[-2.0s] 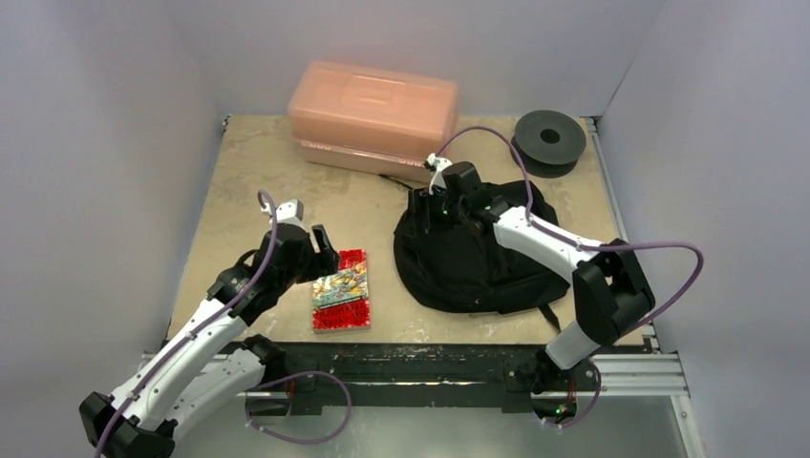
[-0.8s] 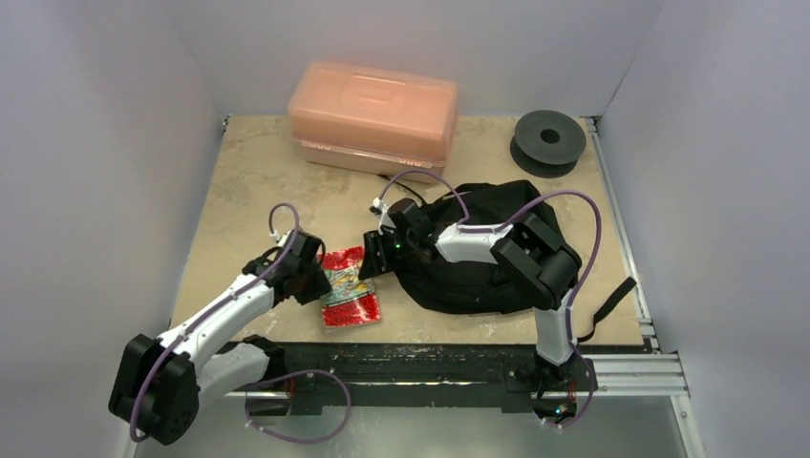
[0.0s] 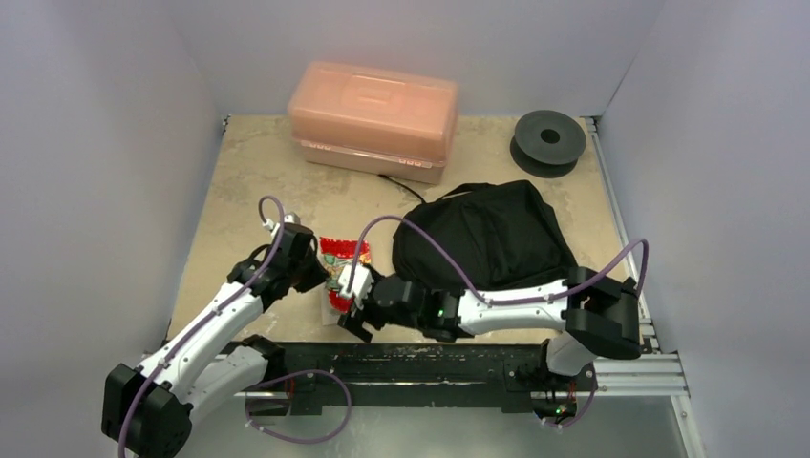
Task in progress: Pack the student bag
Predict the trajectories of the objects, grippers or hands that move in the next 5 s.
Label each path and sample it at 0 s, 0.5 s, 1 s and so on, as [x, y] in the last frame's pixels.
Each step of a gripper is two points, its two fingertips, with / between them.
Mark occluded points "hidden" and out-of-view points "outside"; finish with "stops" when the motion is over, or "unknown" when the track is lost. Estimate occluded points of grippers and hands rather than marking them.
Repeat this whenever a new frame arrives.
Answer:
red illustrated book: [344, 278] [348, 271] [354, 255] [359, 238] [380, 224] [389, 220] [378, 232] [369, 241] [362, 220] [362, 207] [364, 206]
robot's left gripper: [328, 277]/[328, 277] [331, 275]/[331, 275] [332, 270]/[332, 270] [292, 236]/[315, 225] [299, 250]/[323, 228] [344, 230]/[344, 195] [352, 229]/[350, 193] [351, 234]/[352, 224] [342, 214]/[344, 210] [337, 208]/[338, 207] [344, 199]/[343, 198]
robot's right gripper: [345, 321]/[360, 288] [345, 315]/[364, 286] [353, 294]/[355, 292] [381, 249]/[384, 247] [409, 214]/[411, 212] [420, 232]/[421, 230] [404, 249]/[404, 246] [394, 260]/[397, 250] [412, 251]/[439, 231] [416, 221]/[421, 227] [395, 215]/[390, 223]

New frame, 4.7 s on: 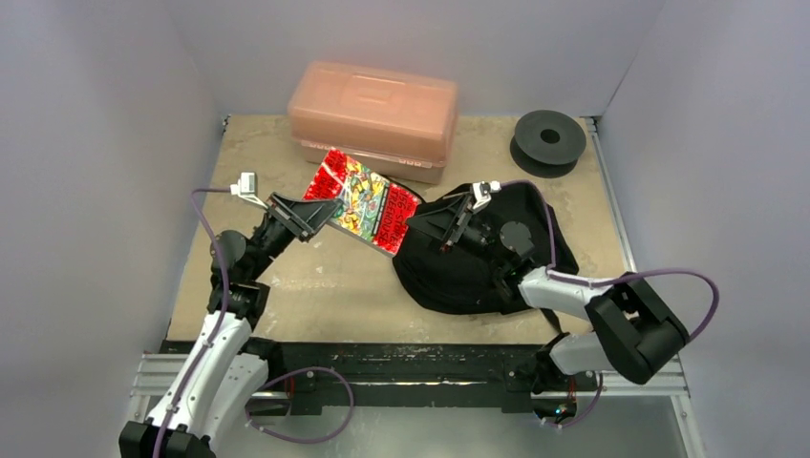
red illustrated book: [362, 201] [366, 210] [375, 229] [387, 236] [393, 251] [393, 251] [374, 240] [311, 240] [285, 252] [298, 254] [317, 252]
robot's left gripper: [339, 201]/[340, 200] [347, 208]/[347, 207] [294, 239]/[313, 228] [332, 238]/[348, 243] [325, 238]/[342, 244] [357, 242]/[357, 244] [361, 244]/[362, 244] [270, 246]/[274, 244] [278, 255]/[282, 254] [287, 255]/[291, 254] [300, 254]/[304, 253]
robot's right gripper: [408, 220]/[406, 231] [387, 221]/[386, 222] [390, 236]/[391, 237] [410, 242]/[410, 241] [419, 254]/[417, 252] [423, 257]/[420, 254] [413, 248]/[410, 246] [403, 228]/[424, 222] [405, 259]/[416, 252] [407, 262]/[421, 253] [431, 239]/[431, 239]

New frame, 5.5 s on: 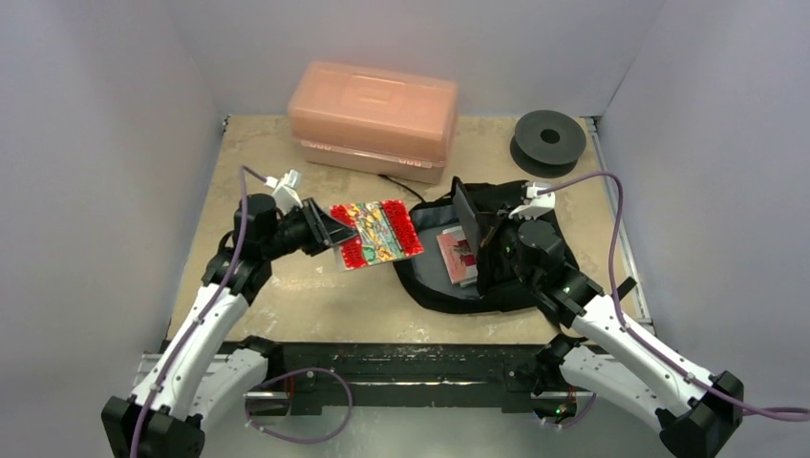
red illustrated book: [375, 234] [442, 235] [474, 242] [480, 244] [477, 243] [477, 243] hidden hidden hidden hidden hidden
black backpack: [483, 247] [483, 246] [489, 244] [492, 243] [492, 244] [489, 247] [475, 252] [463, 257] stops
robot's left gripper: [354, 233]/[357, 232] [420, 239]/[423, 237] [479, 232]/[482, 228] [444, 243]/[468, 231] [402, 242]/[424, 241] [414, 247]/[414, 247] [395, 268]/[395, 268] [380, 266]/[380, 266] [373, 264]/[390, 264] [366, 273]/[385, 274] [378, 271]/[393, 273]
robot's right gripper: [479, 214]/[479, 214] [474, 208]/[474, 208] [471, 211]/[471, 211] [475, 214]/[475, 214] [474, 216]/[474, 216] [456, 230]/[456, 230] [391, 264]/[403, 259] [427, 269]/[453, 262] [453, 302]/[473, 302] [465, 297]/[487, 298] [461, 300]/[474, 300]

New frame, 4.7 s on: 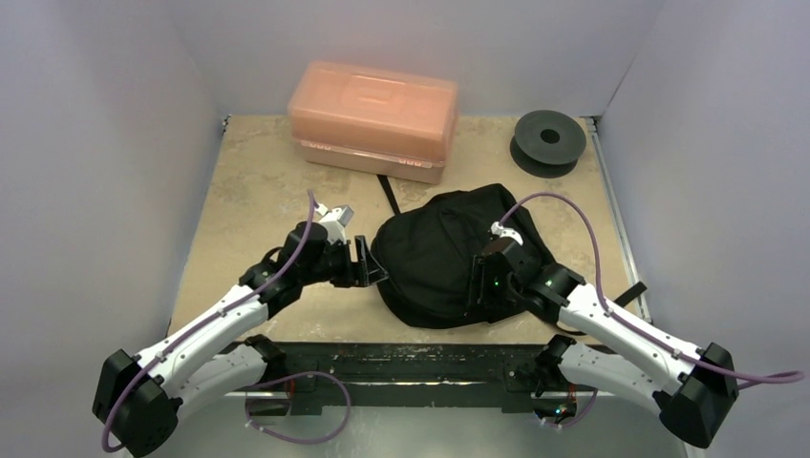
robot's left gripper: [368, 274]/[386, 274] [388, 268]/[403, 273] [458, 273]/[470, 280] [469, 292]/[476, 295] [469, 294]/[476, 298] [474, 298]/[481, 300] [482, 301]/[482, 301] [474, 289]/[474, 289] [469, 292]/[469, 292] [467, 303]/[467, 303] [409, 284]/[409, 284]
robot's right gripper: [465, 297]/[485, 299] [444, 300]/[453, 300] [486, 294]/[498, 298] [483, 301]/[500, 313] [483, 305]/[483, 305] [485, 303]/[485, 303] [485, 302]/[485, 302] [483, 286]/[487, 288] [470, 284]/[489, 295] [464, 294]/[484, 311] [484, 296]/[484, 296]

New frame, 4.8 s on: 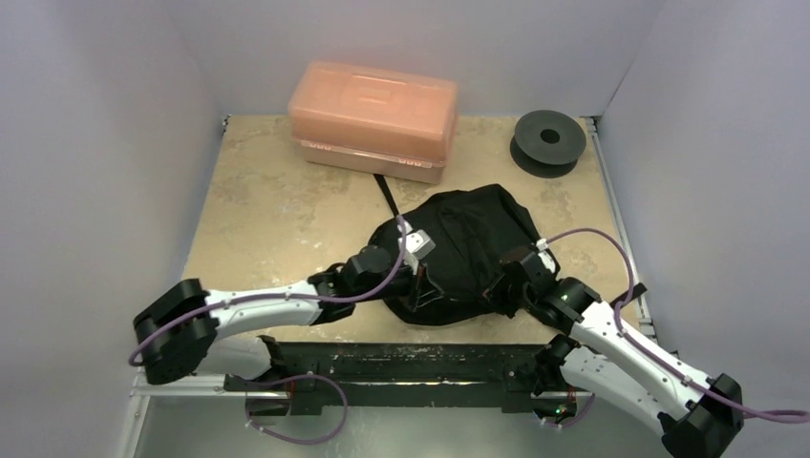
robot's left gripper: [444, 292]/[444, 292] [360, 263]/[360, 263] [397, 270]/[407, 274] [396, 282]/[407, 285] [379, 274]/[391, 271] [399, 279]/[411, 278] [413, 286]/[424, 286] [413, 284]/[423, 284] [408, 282]/[420, 282] [402, 287]/[414, 287] [400, 288]/[412, 288]
robot's right gripper: [479, 296]/[479, 296] [494, 293]/[494, 293] [481, 275]/[499, 280] [451, 274]/[476, 270] [409, 299]/[416, 293] [409, 293]/[412, 291] [415, 298]/[417, 296] [415, 294]/[423, 288] [417, 295]/[425, 289] [417, 298]/[422, 294] [413, 306]/[417, 302]

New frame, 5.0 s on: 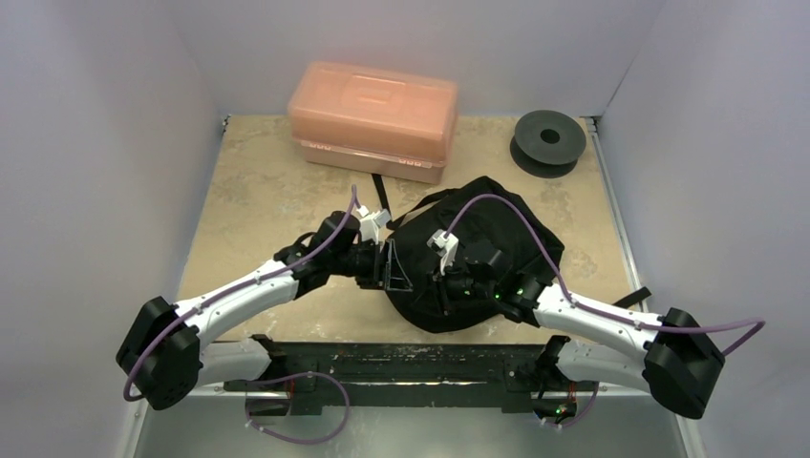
robot's left gripper: [400, 288]/[412, 288] [388, 301]/[403, 293] [391, 296]/[404, 286] [406, 286]/[406, 286] [415, 281]/[415, 281] [407, 279]/[420, 277] stops

